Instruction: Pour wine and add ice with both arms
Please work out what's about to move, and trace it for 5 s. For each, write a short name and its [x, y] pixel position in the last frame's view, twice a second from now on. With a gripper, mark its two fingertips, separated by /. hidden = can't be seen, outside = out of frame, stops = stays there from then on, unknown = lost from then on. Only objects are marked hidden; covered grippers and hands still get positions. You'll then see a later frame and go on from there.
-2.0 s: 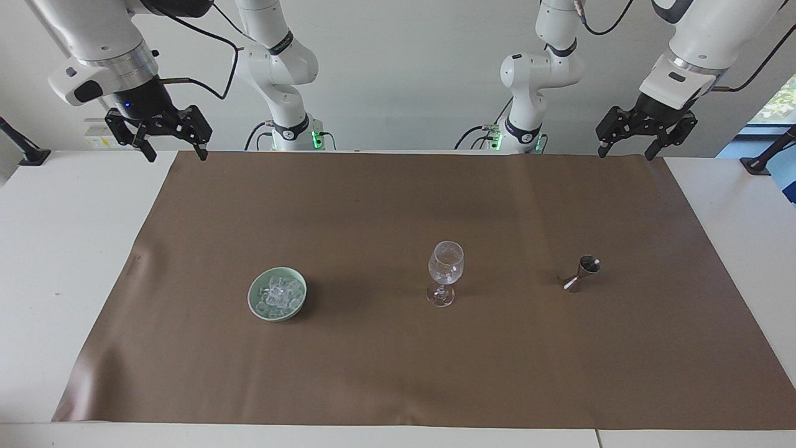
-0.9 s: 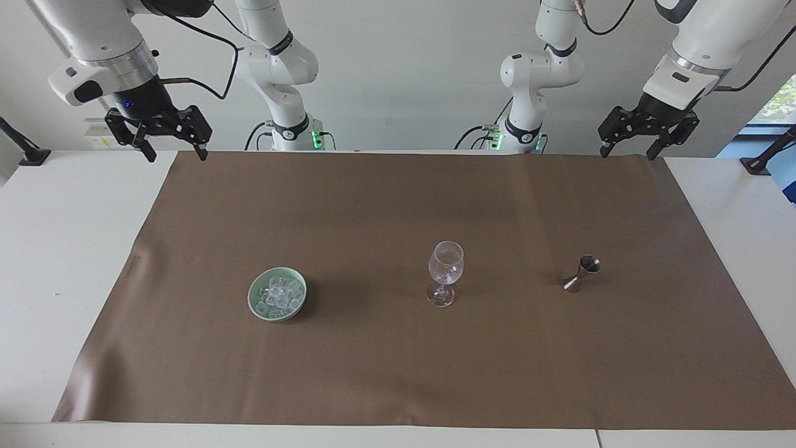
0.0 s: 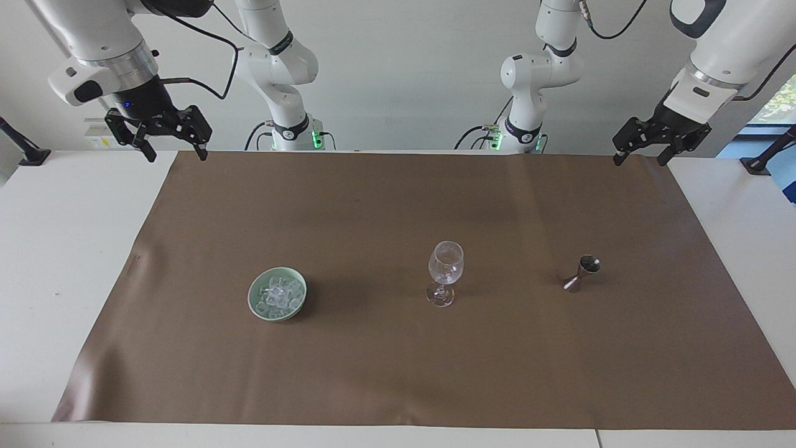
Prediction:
robot's left gripper: [619, 168]/[659, 167] [617, 178]/[650, 173] [623, 188]/[644, 177] [619, 206]/[628, 186] [620, 228]/[619, 202] [622, 238]/[617, 211] [620, 245]/[611, 216] [618, 258]/[606, 228] [614, 271]/[599, 240] [608, 286]/[591, 255] [598, 293]/[580, 261]

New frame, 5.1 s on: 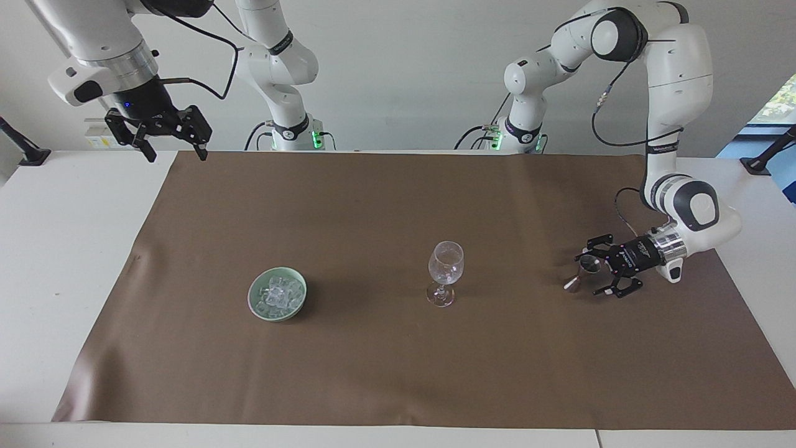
robot's left gripper: [596, 293]/[578, 262] [590, 295]/[572, 264] [592, 295]/[573, 264] [591, 295]/[572, 264] [585, 292]/[571, 267] [581, 289]/[571, 272] [580, 288]/[571, 273] [578, 285]/[573, 276] [577, 284]/[573, 277] [576, 280]/[572, 273] [582, 278]/[578, 271]

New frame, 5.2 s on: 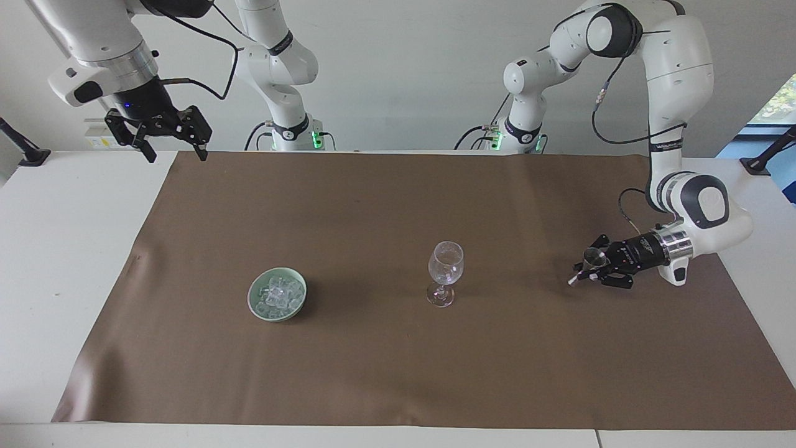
metal jigger: [587, 266] [582, 264] [572, 258] [559, 251] [535, 245] [513, 242] [503, 243] [494, 244] [483, 245] stops
robot's left gripper: [581, 277]/[577, 270] [576, 276]/[572, 269] [564, 269]/[561, 261] [552, 262]/[549, 254] [527, 255]/[525, 247] [504, 253]/[502, 245] [494, 252]/[493, 244] [492, 256]/[490, 248] [478, 258]/[476, 249] stops

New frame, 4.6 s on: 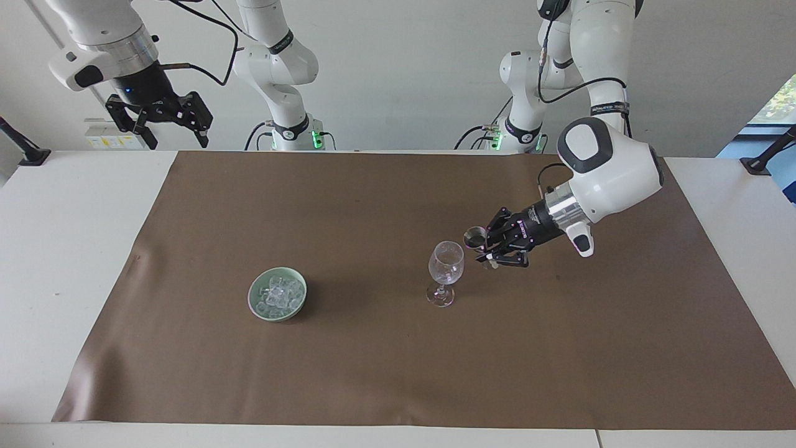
metal jigger: [481, 246] [479, 249] [478, 251] [476, 250] [475, 251] [476, 254] [477, 257] [478, 259] [480, 261] stops
robot's left gripper: [480, 260]/[478, 252] [478, 263]/[476, 255] [477, 264]/[475, 257] [477, 263]/[476, 256] [474, 264]/[473, 257] [477, 267]/[476, 260] [476, 270]/[476, 263] [476, 270]/[476, 264] [479, 273]/[480, 267] stops
robot's right gripper: [156, 146]/[203, 144] [156, 146]/[203, 144] [156, 146]/[204, 144] [156, 146]/[203, 144] [158, 146]/[206, 144] [173, 147]/[220, 144] [165, 147]/[213, 144] [160, 150]/[208, 147] [161, 150]/[210, 146] [146, 149]/[194, 145] [142, 149]/[190, 145]

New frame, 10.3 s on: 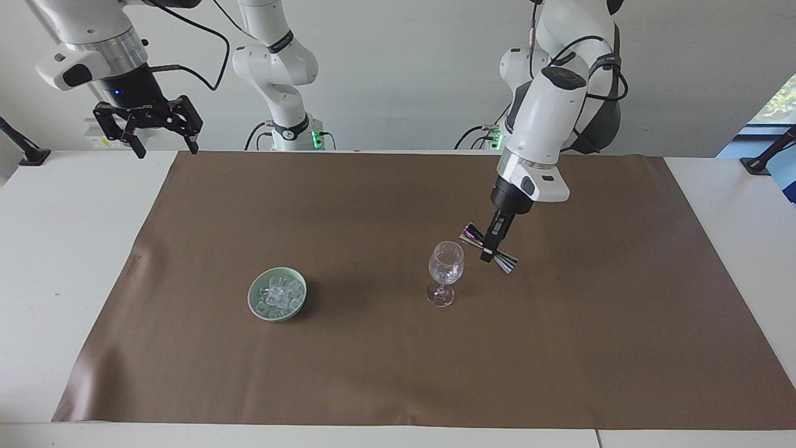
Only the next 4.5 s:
metal jigger: [489, 248] [499, 235] [511, 219] [532, 225] [553, 236] [556, 242] [564, 246] [573, 253] [576, 259] [581, 262]
robot's left gripper: [487, 260]/[489, 256] [498, 247]/[499, 242] [508, 231]/[508, 224] [529, 237]/[528, 229] [548, 248]/[546, 241] [549, 253]/[547, 246] [557, 259]/[555, 251] [567, 265]/[565, 257] [569, 270]/[566, 262] [573, 272]/[571, 264]
robot's right gripper: [144, 155]/[193, 151] [145, 155]/[194, 151] [144, 155]/[194, 151] [144, 154]/[193, 150] [151, 155]/[200, 150] [153, 154]/[202, 151] [173, 156]/[220, 154] [208, 196]/[251, 195] [231, 238]/[271, 239] [240, 260]/[277, 264]

